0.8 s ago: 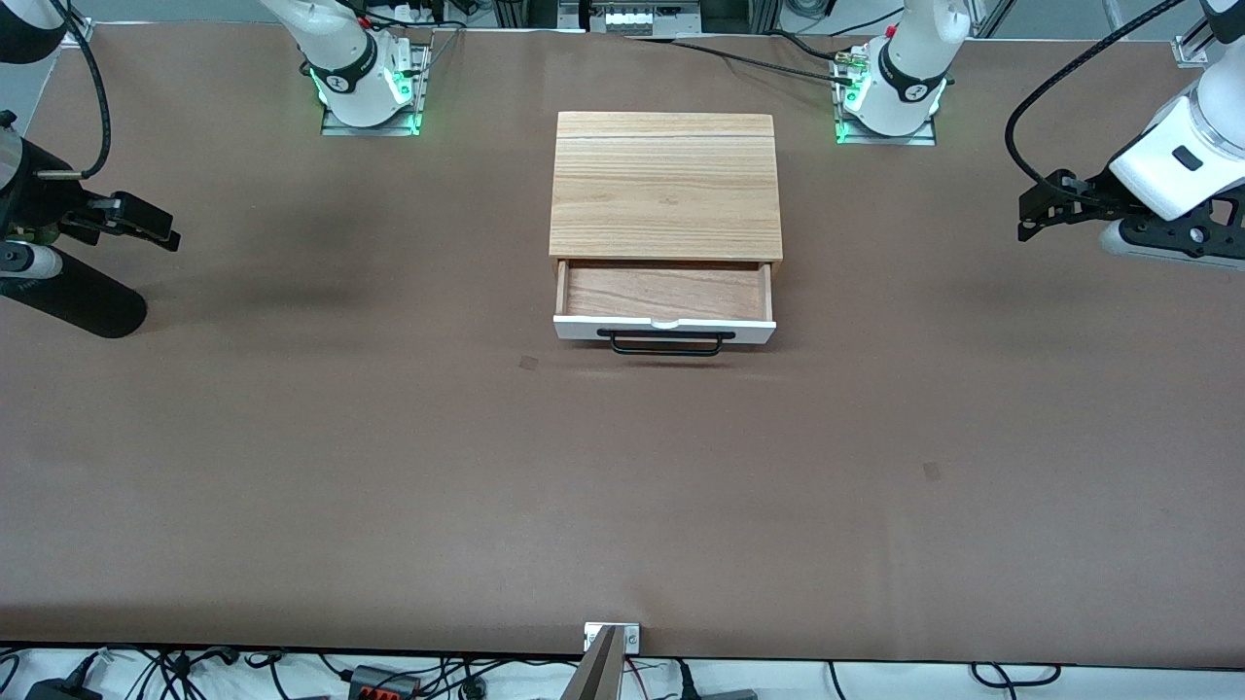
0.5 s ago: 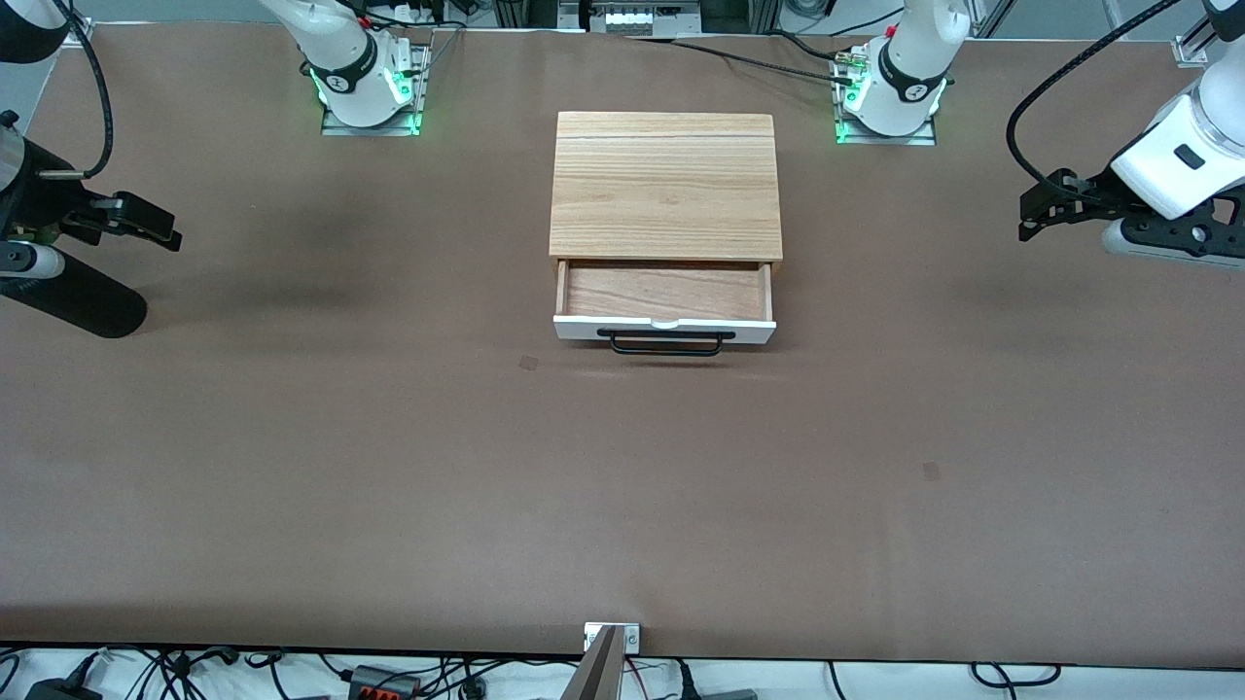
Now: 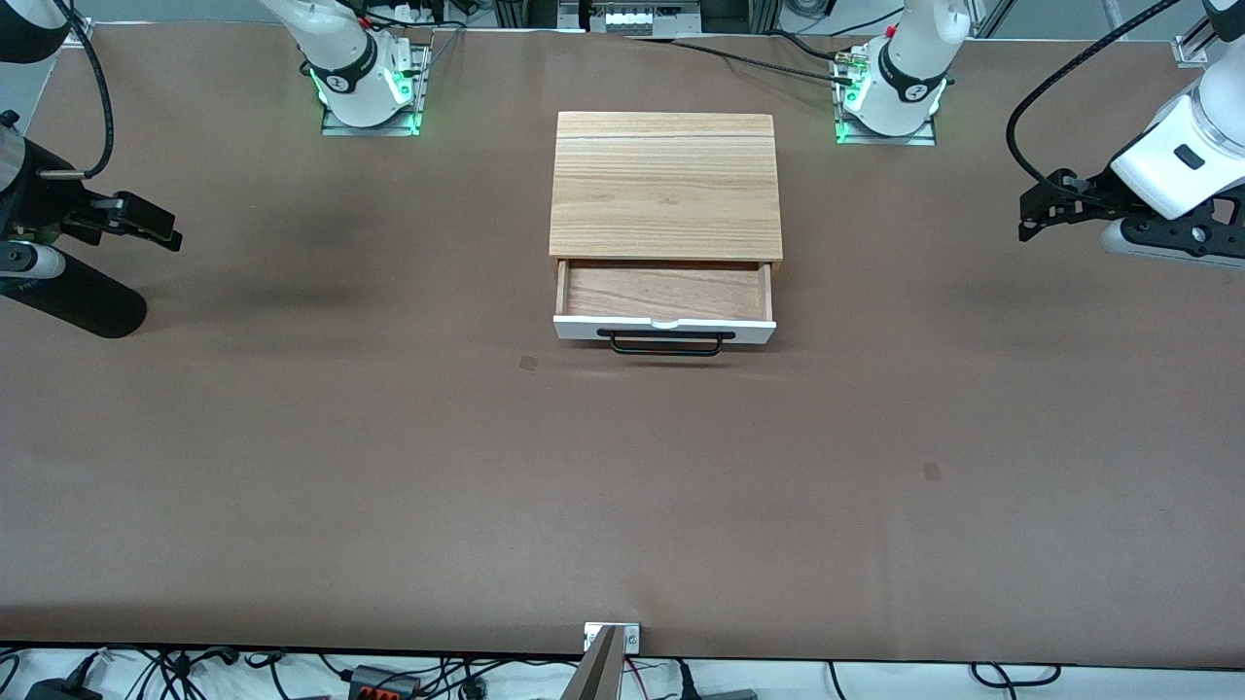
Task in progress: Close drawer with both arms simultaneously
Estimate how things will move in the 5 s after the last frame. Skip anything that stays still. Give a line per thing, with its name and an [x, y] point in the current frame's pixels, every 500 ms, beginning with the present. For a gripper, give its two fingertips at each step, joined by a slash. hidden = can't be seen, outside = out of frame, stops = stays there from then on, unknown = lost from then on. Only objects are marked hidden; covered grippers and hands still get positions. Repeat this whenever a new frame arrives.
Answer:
white-fronted wooden drawer: [665, 266] [665, 266] [665, 266] [665, 266] [665, 266] [665, 266] [665, 266] [665, 252] [665, 233] [666, 217] [667, 210]
robot's left gripper: [1023, 235]/[1102, 246] [1016, 236]/[1094, 247] [980, 269]/[1053, 283] [886, 335]/[951, 350] [780, 393]/[839, 395] [724, 381]/[778, 381] [702, 354]/[753, 353] [699, 342]/[749, 342] [694, 312]/[745, 313] [697, 285]/[749, 287] [705, 276]/[757, 278]
robot's right gripper: [103, 239]/[176, 244] [103, 241]/[176, 246] [158, 269]/[229, 270] [241, 313]/[303, 309] [379, 356]/[433, 348] [447, 370]/[498, 363] [504, 365]/[553, 357] [527, 346]/[575, 337] [532, 311]/[579, 301] [536, 286]/[583, 275] [535, 291]/[582, 281]

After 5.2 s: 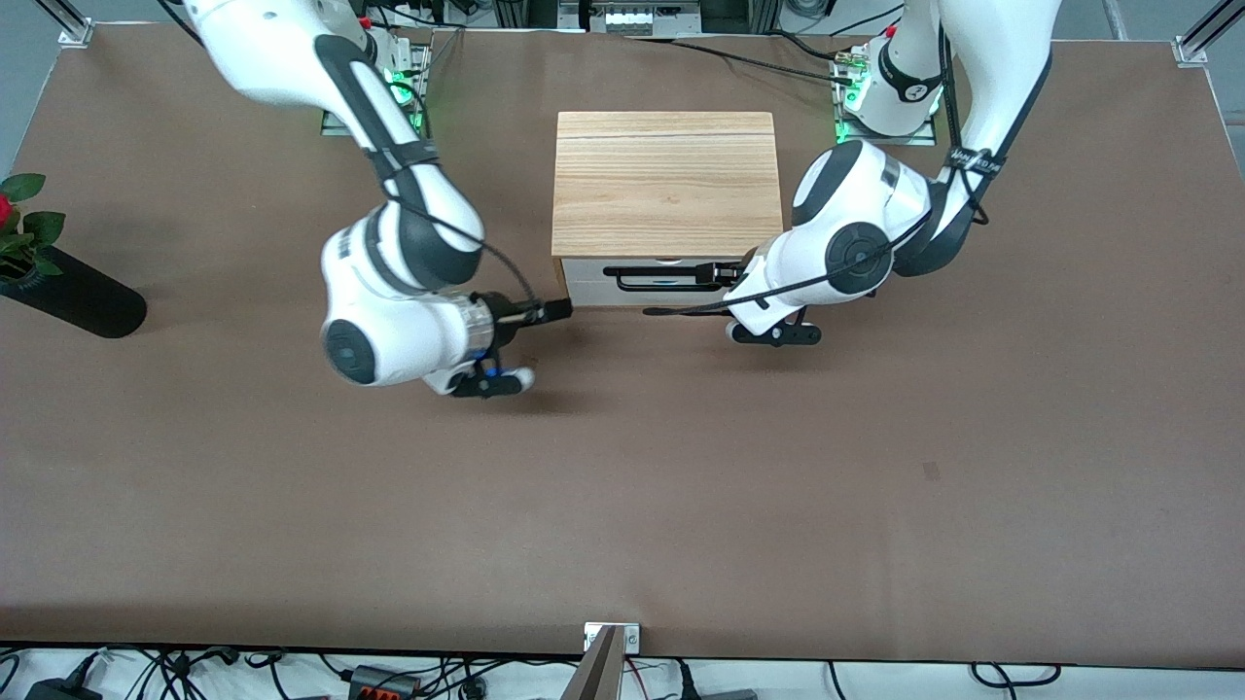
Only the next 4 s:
robot's left gripper: [706, 277]/[760, 279] [794, 301]/[853, 297] [972, 301]/[1040, 298] [1067, 256]/[1153, 265] [1068, 291]/[1153, 299] [1065, 283]/[1147, 291] [1068, 273]/[1150, 281] stops
robot's right gripper: [518, 313]/[565, 308] [411, 351]/[466, 348] [262, 353]/[333, 355] [130, 313]/[207, 317] [109, 292]/[187, 294] [100, 289]/[178, 293] [91, 291]/[170, 296] [101, 272]/[177, 276] [111, 259]/[186, 263]

